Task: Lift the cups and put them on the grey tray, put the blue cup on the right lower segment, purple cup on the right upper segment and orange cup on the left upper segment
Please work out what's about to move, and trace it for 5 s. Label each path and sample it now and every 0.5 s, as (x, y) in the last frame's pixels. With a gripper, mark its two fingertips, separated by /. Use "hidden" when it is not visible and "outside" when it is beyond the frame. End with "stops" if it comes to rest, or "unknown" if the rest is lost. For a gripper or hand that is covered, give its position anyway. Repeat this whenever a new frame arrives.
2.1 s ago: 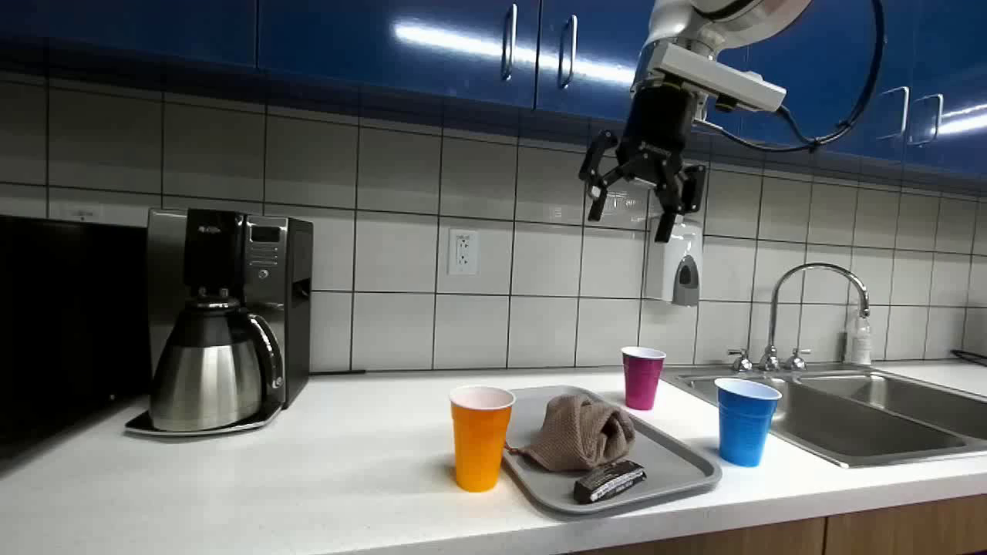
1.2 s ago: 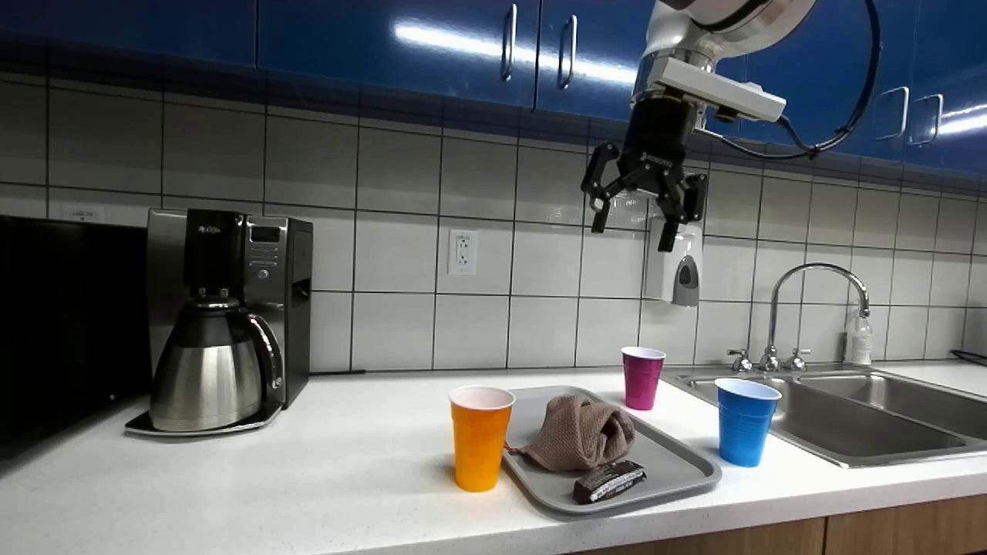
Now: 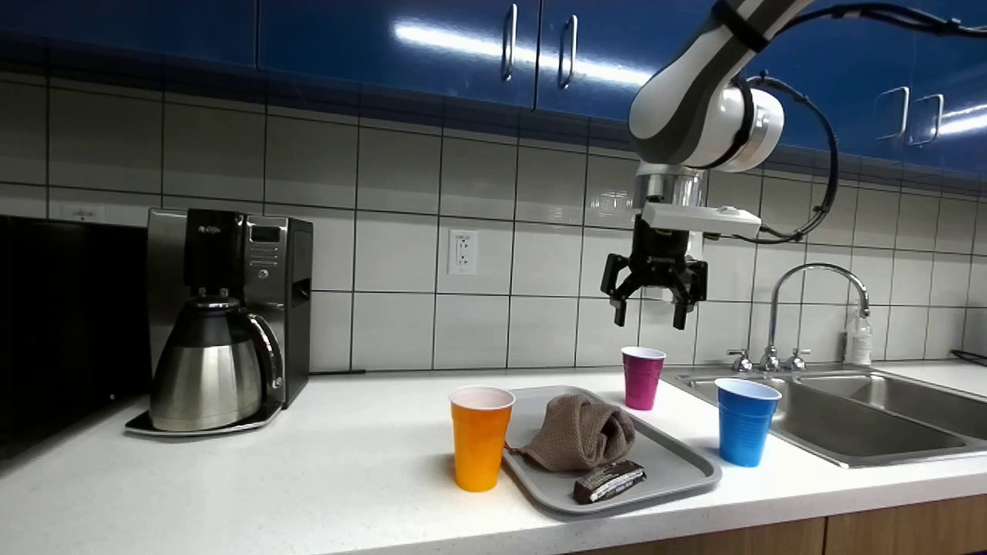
blue plastic cup: (746, 421) (746, 421) (746, 421) (746, 421) (746, 421) (746, 421) (746, 421) (743, 421) (730, 419) (722, 413) (710, 407)
gripper: (675, 327)/(622, 325) (701, 334)/(647, 333) (740, 335)/(684, 335) (768, 348)/(711, 348) (773, 369)/(714, 367) (765, 380)/(707, 378) (755, 393)/(697, 391) (731, 398)/(689, 396) (695, 393)/(685, 393) (695, 382)/(692, 382) (694, 365)/(691, 364)

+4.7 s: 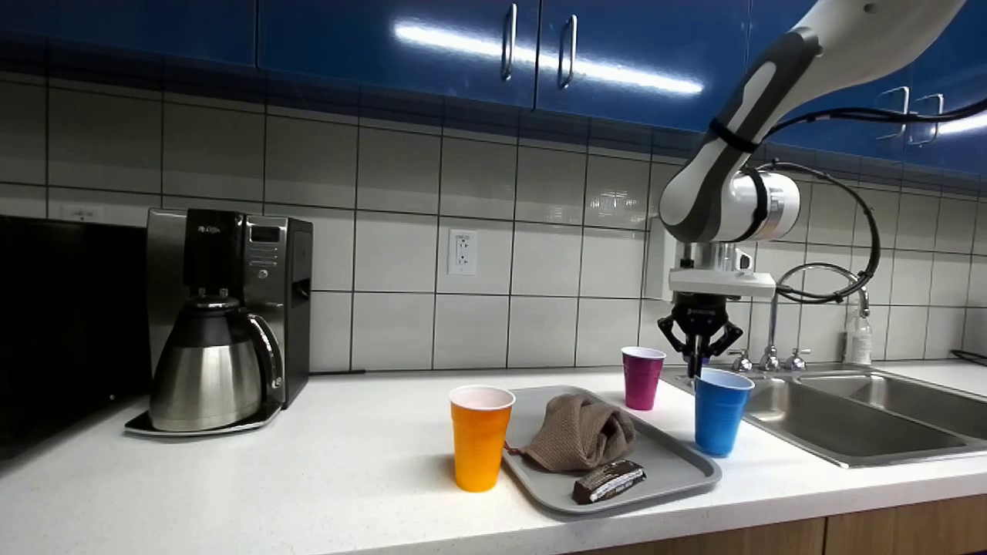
blue plastic cup: (720, 410) (705, 406) (689, 401) (677, 403) (676, 418) stops
gripper: (696, 377)/(693, 377) (690, 358)/(688, 358) (665, 352)/(662, 352) (652, 368)/(649, 368) (647, 389)/(644, 389) (656, 384)/(626, 384) (664, 350)/(610, 349) (667, 333)/(616, 333) (667, 346)/(619, 346) (660, 354)/(615, 354) (654, 342)/(612, 342)

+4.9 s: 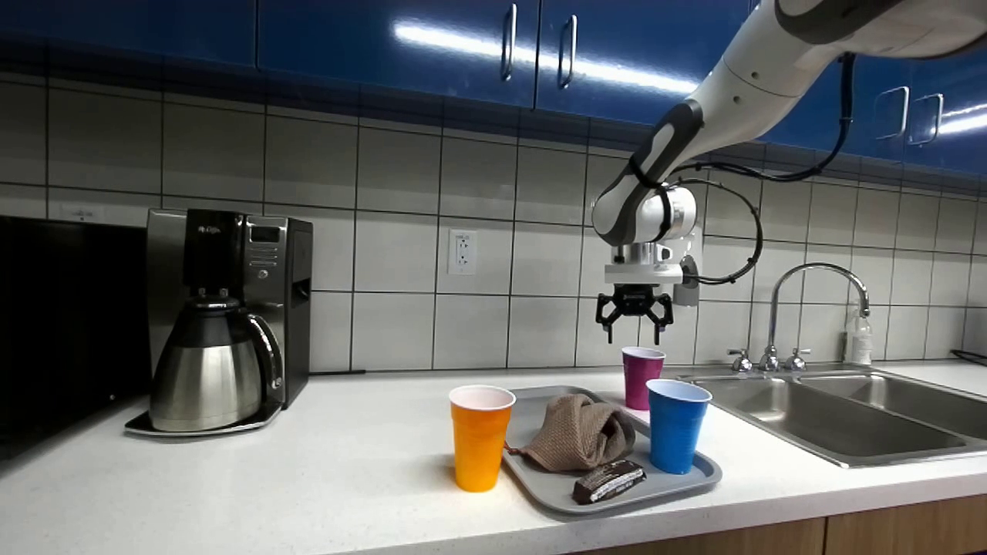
purple plastic cup: (642, 378) (642, 378) (642, 378) (642, 378) (643, 378) (646, 377) (645, 369) (630, 358) (606, 364) (593, 372) (589, 377)
gripper: (655, 343)/(613, 343) (645, 344)/(604, 343) (639, 352)/(599, 352) (640, 362)/(601, 363) (631, 367)/(616, 367) (631, 366)/(630, 366) (631, 354)/(630, 354) (614, 347)/(613, 347) (588, 352)/(587, 352) (577, 360)/(576, 360) (572, 365)/(571, 365)

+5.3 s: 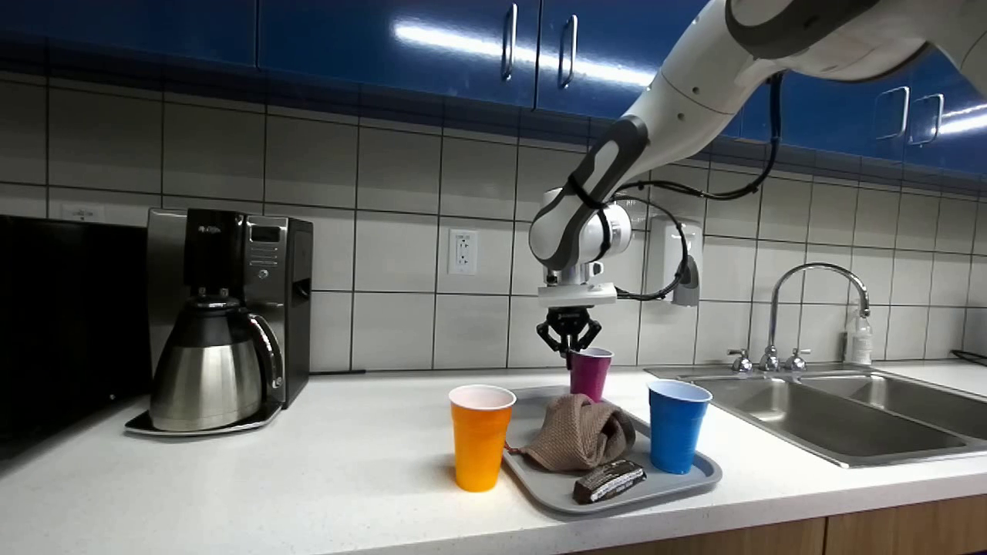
gripper: (571, 368)/(570, 368) (583, 368)/(564, 370) (594, 350)/(553, 354) (598, 328)/(555, 331) (591, 329)/(545, 332) (580, 329)/(533, 330) (581, 329)/(534, 330) (571, 331)/(523, 333) (551, 338)/(502, 341) (547, 345)/(496, 349) (554, 359)/(501, 365)

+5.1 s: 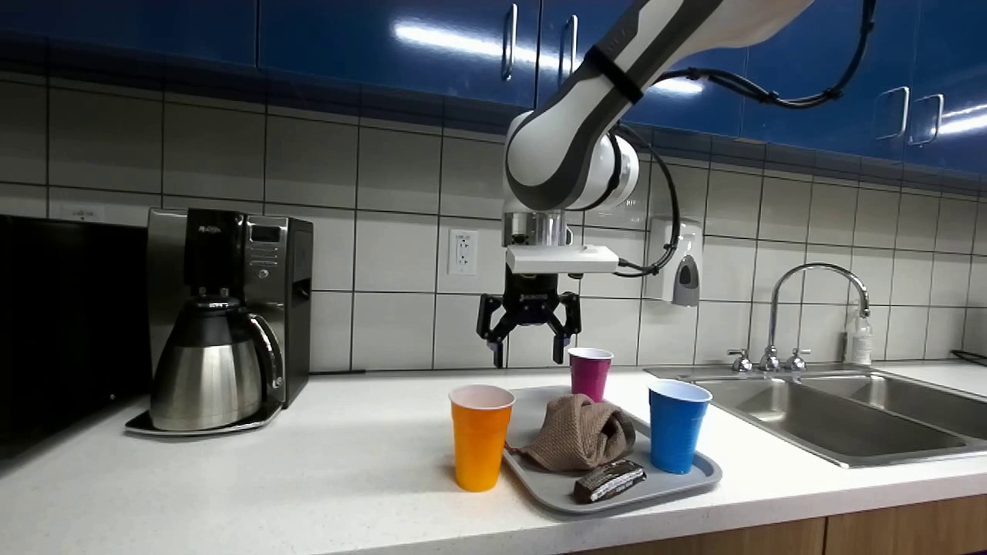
orange plastic cup: (480, 438) (480, 438) (480, 438) (480, 438) (480, 438) (480, 438) (481, 438) (481, 438) (480, 434) (473, 420) (476, 390)
gripper: (554, 361)/(501, 367) (551, 366)/(498, 373) (546, 380)/(491, 388) (546, 390)/(491, 399) (543, 400)/(488, 410) (536, 410)/(482, 419) (526, 419)/(487, 425) (512, 428)/(506, 429) (509, 427)/(505, 428) (496, 407)/(492, 408) (486, 371)/(483, 371)

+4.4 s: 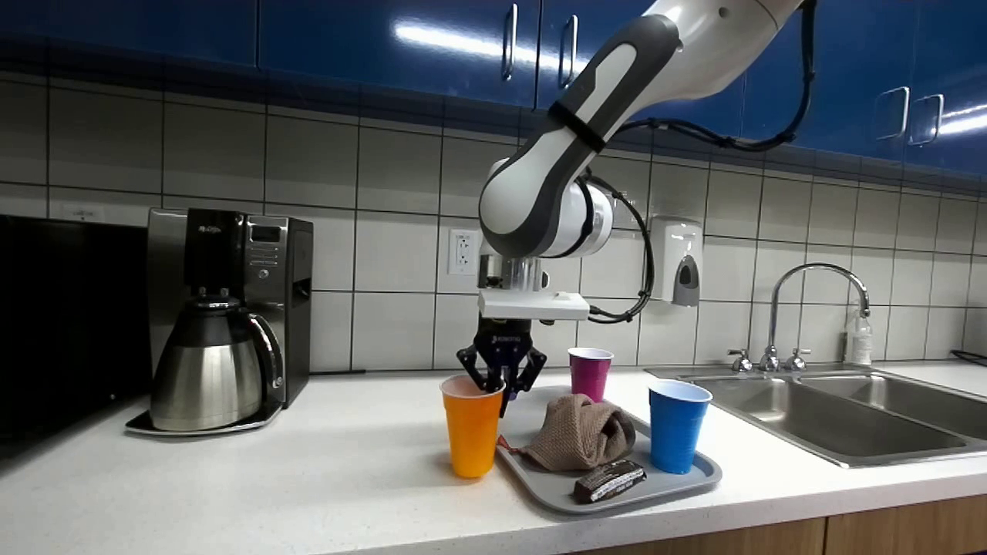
orange plastic cup: (472, 426) (475, 396) (478, 367) (490, 370) (504, 370) (506, 376) (506, 385) (506, 392) stops
gripper: (499, 415)/(496, 416) (485, 377)/(482, 377) (501, 362)/(498, 362) (514, 367)/(511, 367) (527, 368)/(524, 368) (527, 374)/(524, 374) (525, 384)/(522, 383) (540, 386)/(510, 382) (554, 375)/(507, 371) (557, 357)/(510, 352) (560, 347)/(512, 342)

